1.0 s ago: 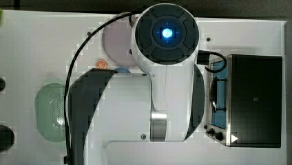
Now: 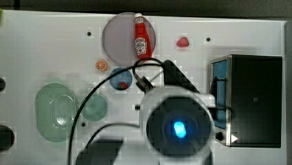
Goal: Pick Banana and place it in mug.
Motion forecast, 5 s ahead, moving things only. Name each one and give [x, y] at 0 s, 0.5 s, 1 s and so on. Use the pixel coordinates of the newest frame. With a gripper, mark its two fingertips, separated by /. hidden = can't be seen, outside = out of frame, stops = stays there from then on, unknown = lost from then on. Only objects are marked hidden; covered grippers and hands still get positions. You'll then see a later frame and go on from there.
yellow peeled banana: hidden hidden [149, 103] [149, 103] [149, 103] hidden [155, 102] [155, 99] [138, 96] [92, 112] [81, 110]
gripper: [169, 112]/[149, 88] [159, 121]/[144, 105] [166, 108]/[148, 99] [170, 107]/[152, 100] [160, 105]/[144, 101] [157, 98]/[149, 96] [162, 104]/[153, 101] [165, 102]/[155, 99] [139, 106]/[128, 103] [86, 124]/[77, 120] [73, 117]/[65, 114]

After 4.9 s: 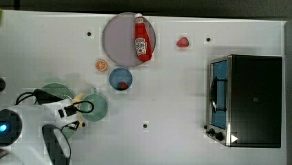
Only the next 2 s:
yellow peeled banana: [77, 110] [92, 108] [97, 108] hidden hidden
gripper: [73, 119]/[64, 115] [94, 123]/[81, 116] [92, 117]/[73, 105] [94, 108]/[72, 93] [147, 102]/[128, 79]

